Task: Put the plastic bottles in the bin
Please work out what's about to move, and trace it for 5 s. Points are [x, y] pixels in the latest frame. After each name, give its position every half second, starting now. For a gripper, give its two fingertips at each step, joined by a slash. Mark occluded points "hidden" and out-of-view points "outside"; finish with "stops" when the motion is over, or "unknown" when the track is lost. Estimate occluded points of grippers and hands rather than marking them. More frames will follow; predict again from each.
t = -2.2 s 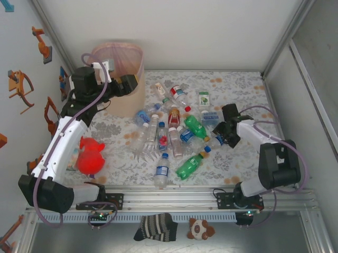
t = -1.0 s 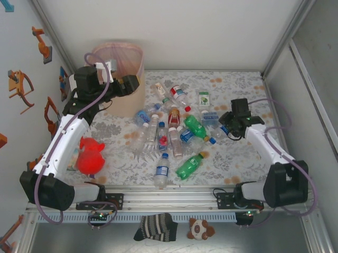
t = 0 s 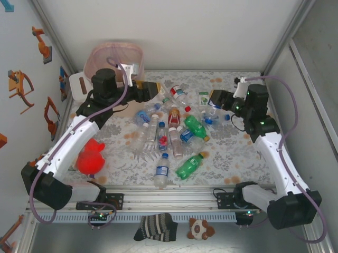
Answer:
clear bottle with dark blue and white label: [212, 110] [204, 103] [193, 99] [189, 96] [185, 94] [181, 91] [172, 80] [157, 66] [132, 52] [123, 55] [128, 65]
robot's left gripper: [147, 81]/[158, 83] [150, 79]/[160, 82] [154, 78]/[162, 84] [167, 85]/[171, 98] [184, 92]/[184, 104] [185, 92]/[185, 102] [181, 87]/[181, 96] [155, 61]/[160, 66] [125, 54]/[133, 54] [121, 59]/[128, 58] [127, 70]/[134, 70]
robot's right gripper: [212, 92]/[220, 94] [201, 88]/[208, 87] [187, 88]/[194, 84] [181, 89]/[186, 83] [175, 89]/[179, 80] [176, 88]/[180, 79] [182, 89]/[190, 79] [190, 91]/[201, 82] [190, 92]/[201, 84] stops

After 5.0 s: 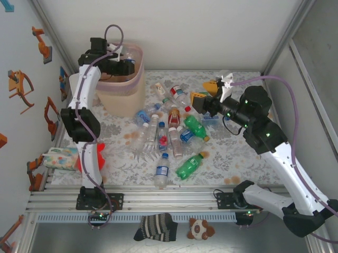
robot's left gripper: [127, 70]/[134, 70] [131, 89]/[138, 89] [129, 94]/[138, 94] [127, 85]/[138, 86] [122, 74]/[134, 75] [117, 71]/[129, 72] [113, 82]/[125, 83] [109, 89]/[122, 90] [108, 88]/[121, 89] [109, 88]/[122, 88] [113, 87]/[126, 88]
robot's right gripper: [191, 93]/[202, 85] [191, 93]/[203, 86] [194, 94]/[205, 87] [200, 94]/[213, 89] [200, 96]/[214, 93] [195, 108]/[207, 106] [189, 118]/[199, 114] [185, 119]/[195, 114] [185, 122]/[195, 117] [186, 124]/[194, 119] [187, 114]/[196, 109]

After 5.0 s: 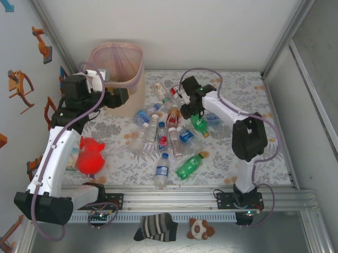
green bottle with yellow cap: [198, 122] [192, 109] [185, 96] [178, 85] [173, 85] [168, 84] [140, 66] [118, 53] [115, 58] [116, 66] [118, 72]
robot's left gripper: [113, 87]/[125, 88] [131, 79]/[140, 83] [156, 79]/[161, 88] [177, 82]/[179, 93] [182, 86]/[182, 94] [176, 84]/[176, 92] [144, 65]/[151, 69] [113, 52]/[124, 52] [109, 57]/[119, 57] [112, 71]/[122, 71] [112, 79]/[121, 80]
robot's right gripper: [187, 114]/[196, 109] [181, 95]/[191, 90] [176, 73]/[185, 68] [170, 70]/[176, 65] [167, 74]/[172, 67] [171, 78]/[179, 70] [177, 85]/[187, 78] [180, 88]/[190, 81] [182, 90]/[193, 83] stops

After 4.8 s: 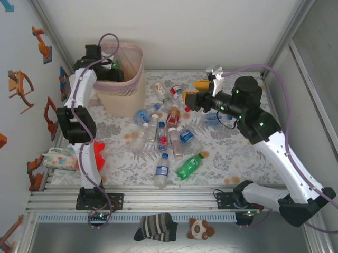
robot's left gripper: [111, 77]/[121, 77] [111, 81]/[122, 81] [111, 79]/[123, 80] [109, 65]/[123, 65] [106, 65]/[120, 64] [109, 77]/[122, 75] [112, 79]/[125, 78] [112, 81]/[125, 79] stops
robot's right gripper: [183, 92]/[193, 85] [183, 92]/[193, 85] [183, 91]/[194, 84] [189, 90]/[202, 85] [196, 90]/[210, 89] [209, 91]/[222, 97] [217, 101]/[226, 109] [220, 108]/[227, 118] [219, 113]/[224, 122] [217, 110]/[222, 119] [215, 110]/[221, 122]

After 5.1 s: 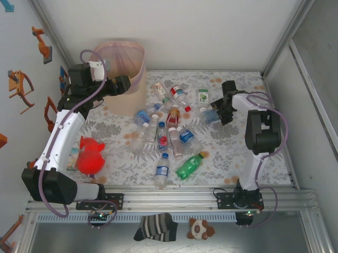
clear bottle with pale blue label: [214, 115] [213, 118] [217, 104] [216, 92] [200, 88] [188, 88] [181, 89] [176, 86] [161, 70] [133, 51] [125, 53]
robot's left gripper: [115, 80]/[128, 78] [115, 80]/[128, 78] [119, 77]/[131, 76] [136, 75]/[146, 78] [160, 77]/[167, 88] [181, 84]/[181, 101] [185, 89]/[184, 101] [184, 90]/[183, 100] [160, 72]/[165, 79] [128, 53]/[137, 56] [118, 57]/[126, 57]
robot's right gripper: [215, 110]/[221, 122] [215, 112]/[220, 122] [222, 101]/[227, 110] [216, 79]/[222, 84] [199, 74]/[204, 70] [185, 88]/[187, 78] [178, 90]/[180, 80] [177, 91]/[181, 77] [184, 91]/[191, 77] [184, 92]/[191, 78] [186, 93]/[194, 80]

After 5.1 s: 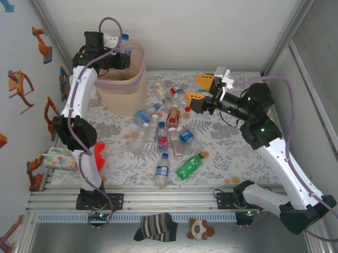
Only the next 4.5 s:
clear bottle with pale blue label: [124, 54] [125, 65] [127, 76] hidden [128, 80] stops
robot's left gripper: [119, 59]/[127, 60] [117, 76]/[126, 77] [115, 85]/[127, 86] [112, 79]/[127, 80] [110, 69]/[125, 70] [104, 66]/[120, 66] [107, 75]/[122, 75] stops
robot's right gripper: [186, 93]/[194, 80] [184, 92]/[192, 80] [184, 93]/[192, 81] [186, 93]/[194, 81] [186, 86]/[197, 78] [192, 83]/[204, 83] [195, 92]/[209, 93] [199, 97]/[213, 99] [199, 101]/[210, 102] [201, 101]/[211, 103]

